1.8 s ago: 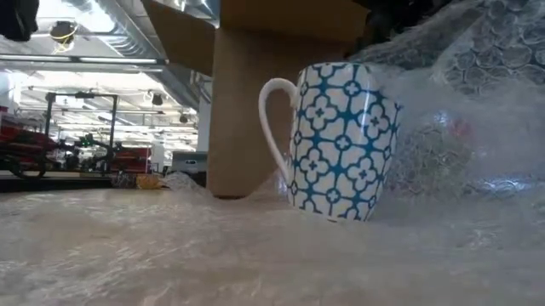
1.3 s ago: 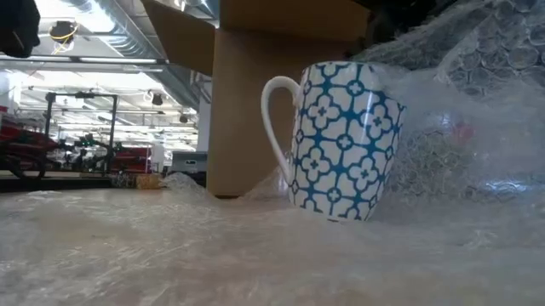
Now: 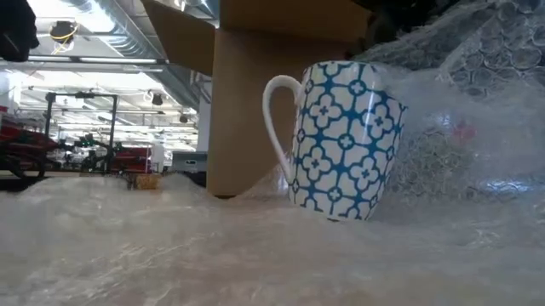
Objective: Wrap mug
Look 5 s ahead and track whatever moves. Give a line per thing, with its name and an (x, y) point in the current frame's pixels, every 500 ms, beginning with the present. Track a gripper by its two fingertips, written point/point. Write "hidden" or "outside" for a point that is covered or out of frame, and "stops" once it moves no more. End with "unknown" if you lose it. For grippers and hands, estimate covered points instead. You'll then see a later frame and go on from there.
white mug with blue pattern: (341, 139) (329, 144) (324, 145) (324, 145) (324, 145) (324, 145) (323, 145) (314, 141) (305, 137) stops
clear bubble wrap sheet: (334, 194) (319, 188) (328, 146) (364, 119) (373, 117) (362, 115) (363, 115) (369, 117) (376, 119) (382, 121) (387, 124)
left gripper: outside outside (192, 44)/(184, 37) outside outside outside outside outside outside (293, 54)/(284, 58) (288, 68)/(277, 72)
right gripper: (383, 94)/(398, 98) (367, 97)/(381, 101) (360, 99)/(375, 102) (360, 99)/(375, 102) (360, 99)/(375, 102) (360, 98)/(375, 101) (361, 93)/(379, 96) (364, 76)/(389, 80) (368, 60)/(400, 64) (370, 47)/(407, 52) (369, 50)/(400, 54)

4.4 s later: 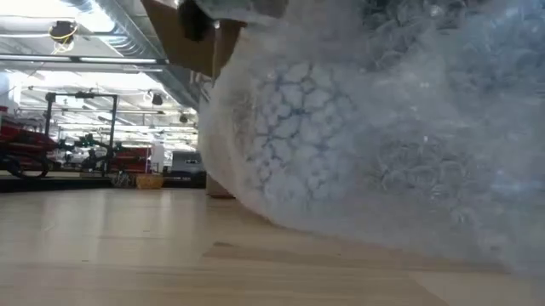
white mug with blue pattern: (298, 134) (302, 134) (309, 135) (323, 141) (322, 143) (322, 143) (323, 144) (323, 145) (321, 146) (315, 144) (315, 146)
clear bubble wrap sheet: (381, 121) (386, 124) (392, 125) (395, 121) (393, 122) (393, 122) (388, 118) (384, 114) (380, 113) stops
left gripper: (294, 51)/(285, 55) (289, 65)/(278, 69) (286, 80)/(273, 83) (288, 92)/(273, 96) (284, 94)/(272, 97) (284, 94)/(272, 98) (286, 96)/(275, 99) (288, 97)/(278, 100) (288, 95)/(278, 98) (284, 88)/(273, 92) (288, 93)/(277, 97)
right gripper: (370, 47)/(409, 51) (369, 49)/(402, 54) (368, 51)/(395, 56) (366, 49)/(391, 54) (366, 49)/(387, 53) (366, 49)/(383, 53) (360, 54)/(375, 56) (353, 58)/(367, 59) (345, 63)/(358, 63) (334, 66)/(347, 66) (340, 62)/(355, 62)

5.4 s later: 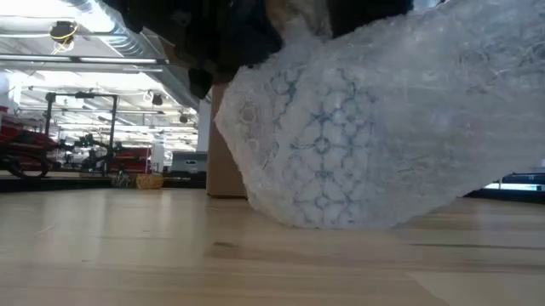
white mug with blue pattern: (315, 147) (315, 147) (318, 148) (321, 149) (324, 150) stops
clear bubble wrap sheet: (379, 115) (387, 113) (393, 116) (388, 111) (382, 106) (378, 101) (376, 102) (376, 103) (383, 104) stops
left gripper: (291, 96)/(279, 100) (290, 96)/(278, 100) (293, 96)/(281, 100) (297, 100)/(285, 105) (300, 102)/(289, 106) (303, 92)/(292, 96) (300, 111)/(288, 115) (298, 116)/(286, 120) stops
right gripper: (345, 58)/(362, 58) (481, 47)/(502, 49) (427, 104)/(456, 89) (469, 74)/(489, 66) (498, 50)/(511, 46) (477, 45)/(488, 40) (459, 50)/(470, 45) (459, 58)/(470, 52) (458, 62)/(470, 56) (460, 66)/(472, 59) (462, 68)/(477, 59)

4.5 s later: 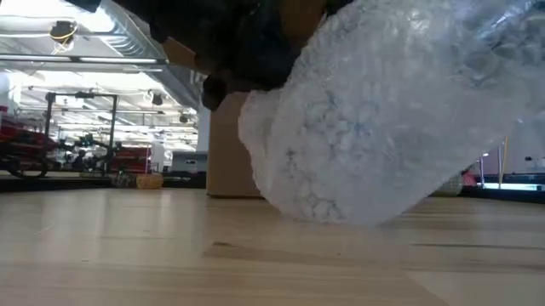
clear bubble wrap sheet: (384, 105) (384, 105) (365, 108) (348, 119) (334, 124) (339, 123) (350, 126) (341, 132) (332, 138) stops
left gripper: (300, 115)/(288, 119) (298, 115)/(286, 119) (300, 115)/(288, 119) (300, 114)/(288, 118) (298, 105)/(286, 109) (301, 98)/(289, 103) (313, 106)/(300, 112) (311, 105)/(298, 110) (309, 103)/(296, 109) (307, 100)/(294, 106) (304, 97)/(292, 102)
right gripper: (460, 66)/(472, 59) (462, 68)/(477, 59) (445, 13)/(464, 17) (399, 39)/(422, 43) (366, 53)/(391, 56) (365, 54)/(388, 57) (370, 66)/(390, 67) (358, 76)/(376, 77) (346, 87)/(361, 87) (340, 94)/(353, 94) (341, 96)/(355, 96)

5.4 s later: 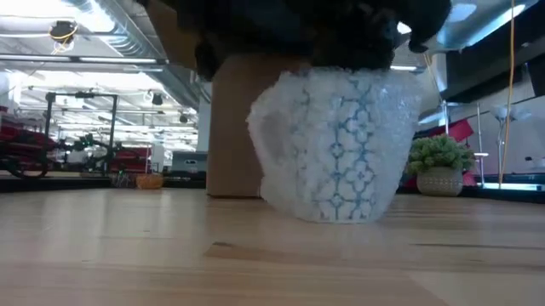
clear bubble wrap sheet: (336, 141) (331, 140) (327, 140) (327, 139) (331, 139) (335, 139) (337, 140) (340, 141) (342, 142) (347, 79) (352, 15)
left gripper: (302, 94)/(290, 99) (302, 96)/(289, 102) (302, 99)/(288, 105) (304, 100)/(290, 106) (308, 100)/(293, 106) (311, 100)/(296, 105) (312, 100)/(297, 106) (313, 101)/(297, 107) (313, 102)/(298, 108) outside outside
right gripper: (342, 98)/(356, 98) (334, 93)/(347, 93) (325, 89)/(339, 89) (327, 88)/(341, 88) (336, 90)/(351, 90) (346, 91)/(361, 91) (346, 93)/(368, 101) (344, 94)/(374, 111) (342, 95)/(381, 122) outside outside

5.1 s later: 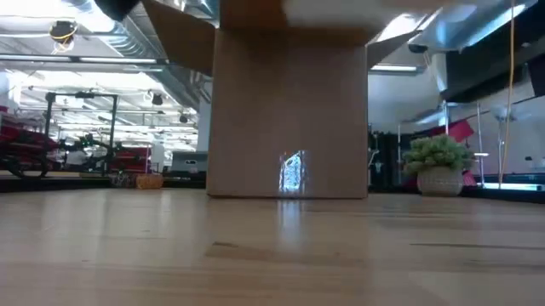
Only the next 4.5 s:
left gripper: outside outside outside outside outside outside outside (177, 72)/(134, 92) (161, 90)/(115, 111) (154, 105)/(107, 124)
right gripper: outside outside outside outside outside outside outside outside (370, 37)/(403, 55) (383, 82)/(415, 99)

